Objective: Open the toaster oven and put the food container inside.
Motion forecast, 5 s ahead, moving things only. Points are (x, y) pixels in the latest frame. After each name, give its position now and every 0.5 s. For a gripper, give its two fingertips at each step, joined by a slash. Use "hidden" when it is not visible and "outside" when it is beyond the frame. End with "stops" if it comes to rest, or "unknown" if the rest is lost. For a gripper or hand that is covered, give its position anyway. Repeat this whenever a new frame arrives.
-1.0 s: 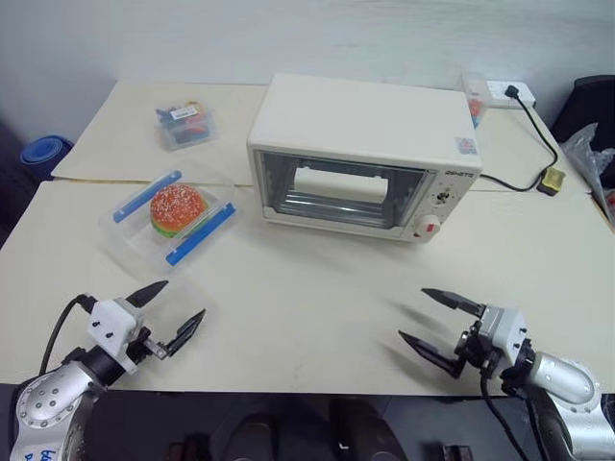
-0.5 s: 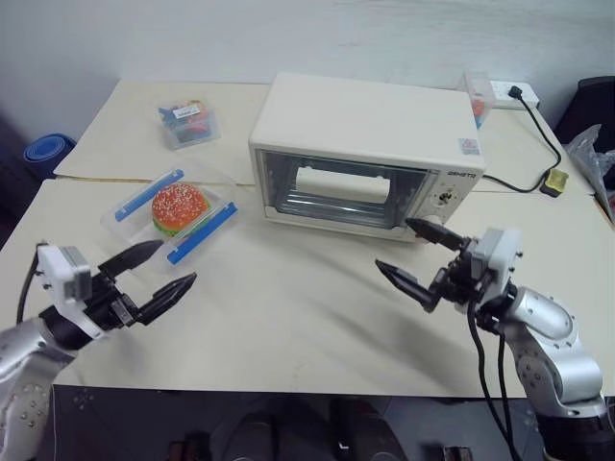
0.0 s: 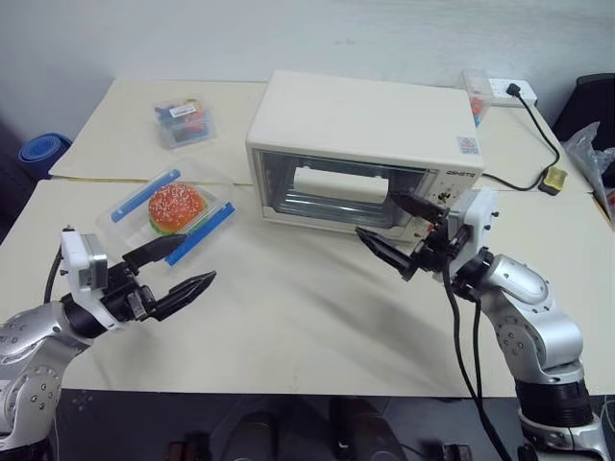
glass toaster oven door with white handle: (338, 193) (332, 228) (334, 237) (331, 262) (330, 268) stops
clear blue-clipped food container with burger: (172, 217) (172, 217) (172, 217) (172, 217) (172, 217) (172, 217) (172, 217) (165, 217) (149, 222) (249, 249) (311, 244)
left gripper: (186, 235)/(216, 273) (200, 204)/(225, 233) (258, 202)/(263, 211) (283, 242)/(283, 246) (204, 264)/(207, 268) (65, 284)/(67, 289) (102, 231)/(103, 235) (125, 244)/(126, 247) (97, 235)/(97, 238) (198, 227)/(198, 230) (260, 217)/(260, 221)
right gripper: (389, 194)/(356, 228) (375, 253)/(353, 304) (376, 261)/(357, 313) (444, 279)/(415, 322) (436, 258)/(406, 301) (398, 231)/(371, 278) (386, 224)/(362, 272) (387, 230)/(361, 278) (390, 230)/(362, 278) (414, 261)/(387, 304) (433, 272)/(399, 310)

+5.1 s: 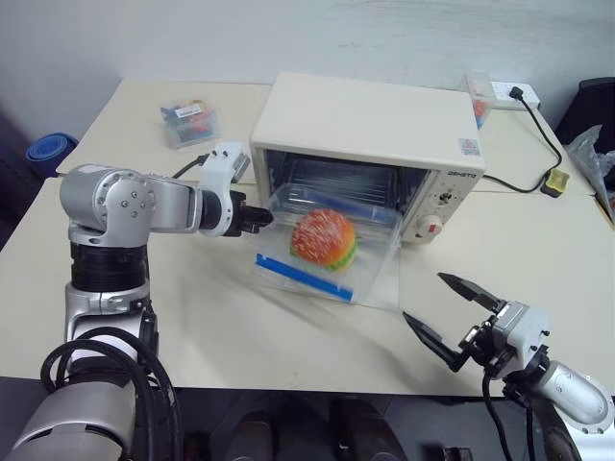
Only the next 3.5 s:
clear blue-clipped food container with burger: (324, 243) (324, 244) (332, 245) (336, 228) (342, 201) (341, 187) stops
left gripper: (272, 215)/(273, 219) (254, 194)/(255, 198) (219, 288)/(219, 291) (259, 256)/(261, 259) (281, 216)/(284, 219) (266, 215)/(269, 231) (235, 236)/(238, 273) (211, 244)/(218, 293)
right gripper: (437, 274)/(402, 311) (445, 272)/(410, 311) (375, 344)/(374, 347) (347, 287)/(345, 290) (341, 233)/(339, 236) (356, 231)/(355, 235) (386, 266)/(385, 270) (400, 301)/(399, 304)

